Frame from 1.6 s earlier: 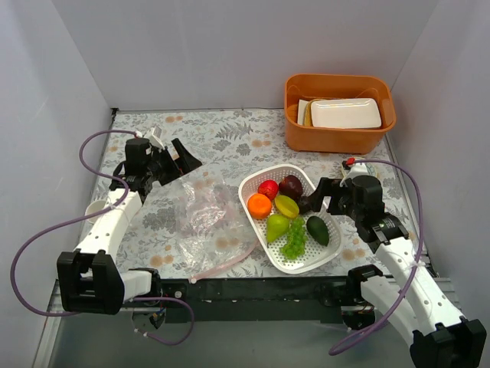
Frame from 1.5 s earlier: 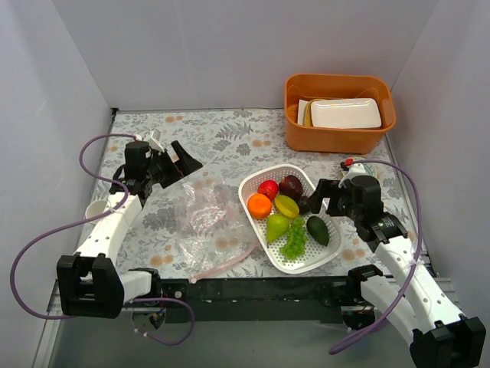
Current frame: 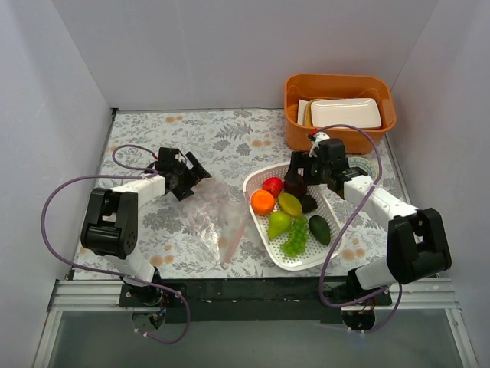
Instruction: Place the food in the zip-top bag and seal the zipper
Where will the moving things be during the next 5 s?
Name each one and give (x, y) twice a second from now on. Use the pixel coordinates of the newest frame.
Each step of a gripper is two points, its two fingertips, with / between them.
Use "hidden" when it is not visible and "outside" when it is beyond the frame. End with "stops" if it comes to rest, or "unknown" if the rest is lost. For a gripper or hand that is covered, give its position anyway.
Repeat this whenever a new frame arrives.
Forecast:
clear zip-top bag: (216, 218) (215, 217) (214, 217) (213, 216) (211, 216) (208, 216) (207, 216) (206, 215) (205, 214) (203, 212) (202, 209)
robot's left gripper: (192, 193)/(209, 176) (183, 186)/(202, 168) (210, 189)/(234, 181) (207, 192)/(231, 185) (221, 228)/(249, 229) (211, 237)/(238, 238) (223, 238)/(244, 241) (230, 241)/(239, 243) (233, 228)/(235, 228) (228, 220)/(229, 220) (227, 215)/(228, 215)
robot's right gripper: (286, 177)/(307, 176) (295, 172)/(317, 171) (300, 162)/(323, 162) (304, 183)/(328, 184) (304, 194)/(327, 195) (301, 195)/(321, 198) (301, 198)/(320, 202) (298, 200)/(316, 204) (300, 203)/(314, 206) (274, 205)/(287, 204) (241, 210)/(252, 207)

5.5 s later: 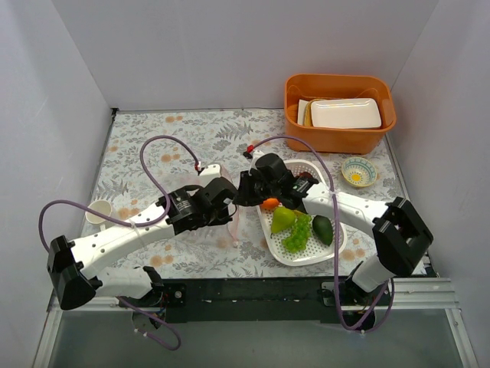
green grapes: (298, 235) (298, 235) (298, 235) (298, 235) (298, 235) (297, 235) (294, 233) (290, 228) (271, 215) (248, 214) (237, 212)
robot's left gripper: (224, 215)/(226, 215) (198, 205)/(200, 204) (192, 204)/(193, 204) (204, 208)/(205, 207) (211, 207)/(213, 207) (214, 207)/(215, 206) (215, 208)/(216, 208) (215, 208)/(216, 208) (218, 209)/(219, 209) (222, 208)/(223, 208) (224, 209)/(225, 208)
robot's right gripper: (233, 201)/(234, 201) (235, 205)/(235, 205) (235, 206)/(237, 206) (243, 189)/(258, 187) (286, 226)/(302, 225) (292, 238)/(315, 239) (290, 237)/(298, 237) (292, 227)/(294, 227) (270, 207)/(272, 207) (245, 213)/(247, 212) (234, 209)/(236, 208)

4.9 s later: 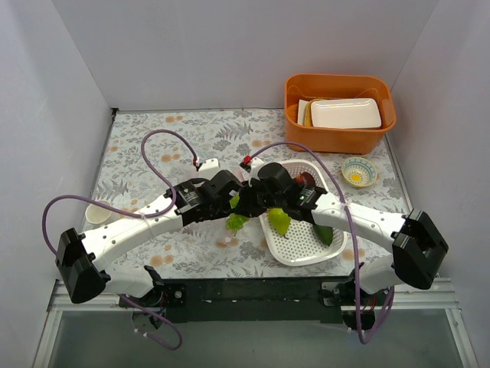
clear zip-top bag: (207, 204) (204, 205) (202, 208) (200, 207) (198, 206) (198, 206) (197, 205) (193, 197) (190, 189) (197, 195) (215, 200)
green grapes: (238, 212) (230, 205) (207, 227) (201, 220) (201, 217) (201, 217) (200, 215) (193, 206) (189, 203) (190, 210) hidden
robot's left gripper: (224, 209)/(225, 209) (223, 210)/(225, 209) (220, 205)/(221, 204) (216, 198)/(217, 198) (211, 196)/(213, 195) (209, 196)/(211, 195) (208, 195)/(210, 195) (194, 192)/(196, 191) (183, 181)/(184, 180) (202, 190)/(204, 190) (222, 194)/(223, 193)
robot's right gripper: (235, 210)/(237, 209) (230, 199)/(232, 198) (225, 195)/(244, 186) (240, 208)/(258, 203) (233, 213)/(249, 210) (240, 196)/(256, 196) (237, 206)/(242, 205) (218, 174)/(218, 174) (216, 183)/(216, 183) (228, 191)/(228, 191) (256, 200)/(275, 197)

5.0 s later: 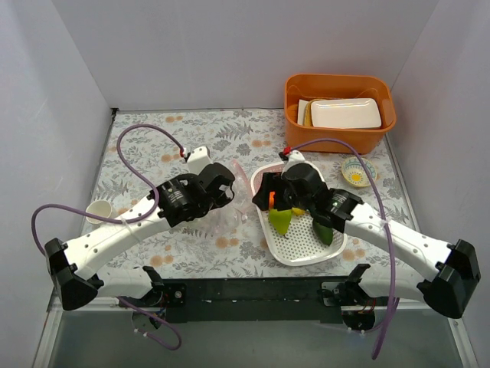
clear zip-top bag: (214, 200) (220, 203) (220, 208) (220, 208) (220, 208) (220, 208) (220, 207) (219, 205) (212, 201) (206, 200) (204, 200)
green pear: (280, 219) (280, 219) (279, 219) (275, 219) (275, 219) (274, 212) (268, 203) (254, 204) (241, 193) (236, 197) (229, 200)
robot's left gripper: (221, 194)/(223, 193) (232, 198)/(234, 198) (228, 207)/(229, 207) (227, 207)/(229, 207) (227, 208)/(228, 208) (226, 209)/(227, 208) (228, 206)/(230, 206) (235, 202)/(236, 202) (238, 204)/(239, 204) (221, 201)/(222, 200) (220, 201)/(221, 200)
robot's right gripper: (253, 199)/(273, 196) (276, 219)/(298, 219) (272, 217)/(293, 216) (270, 218)/(286, 216) (266, 217)/(286, 215) (265, 214)/(282, 212) (266, 197)/(282, 196) (249, 201)/(263, 201) (231, 191)/(245, 190) (228, 195)/(242, 194) (220, 196)/(234, 194)

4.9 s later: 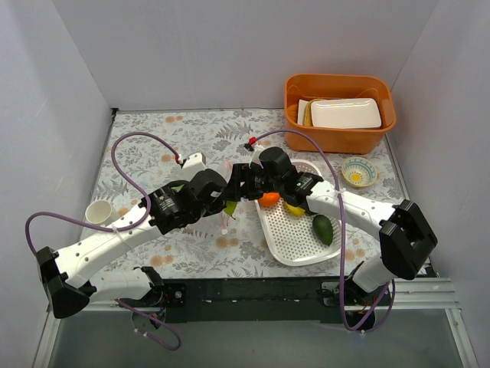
green pear: (229, 200) (227, 196) (223, 195) (222, 200) hidden hidden hidden hidden (186, 190) stops
robot's right gripper: (220, 196)/(234, 194) (221, 193)/(236, 193) (216, 190)/(230, 191) (214, 197)/(230, 196) (232, 190)/(252, 187) (237, 206)/(248, 204) (238, 204)/(250, 203) (262, 196)/(284, 195) (294, 207)/(320, 206) (300, 220)/(326, 218) (303, 225)/(328, 225)

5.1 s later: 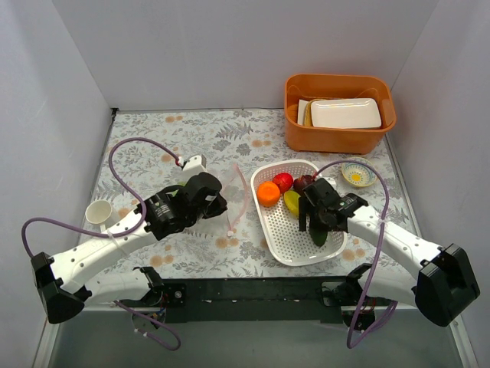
dark green avocado: (318, 231) (302, 228) (296, 231) (293, 229) (281, 217) (255, 194) (241, 203) (237, 198) hidden hidden hidden
robot's right gripper: (303, 227)/(327, 227) (293, 227)/(312, 227) (289, 226)/(303, 225) (286, 225)/(300, 224) (274, 210)/(287, 210) (249, 188)/(260, 188) (233, 198)/(243, 197) (231, 192)/(243, 192) (233, 190)/(250, 190) (255, 184)/(274, 185) (286, 193)/(308, 194)

